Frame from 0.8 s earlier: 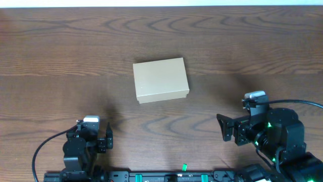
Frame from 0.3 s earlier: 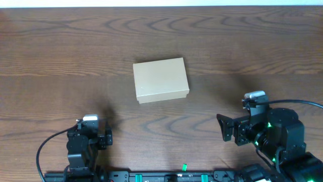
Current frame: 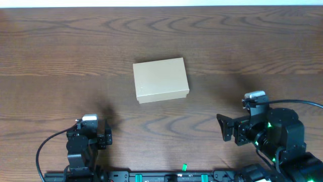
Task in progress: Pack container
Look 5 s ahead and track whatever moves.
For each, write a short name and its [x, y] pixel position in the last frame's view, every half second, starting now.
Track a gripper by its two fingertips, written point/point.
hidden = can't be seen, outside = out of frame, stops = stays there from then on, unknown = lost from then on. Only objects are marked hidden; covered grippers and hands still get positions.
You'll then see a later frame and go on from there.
robot's right gripper: [218, 115]/[246, 108] [218, 115]/[246, 108] [223, 113]/[252, 107] [235, 115]/[264, 115] [234, 118]/[262, 121] [228, 120]/[255, 120] [226, 121]/[252, 120] stops

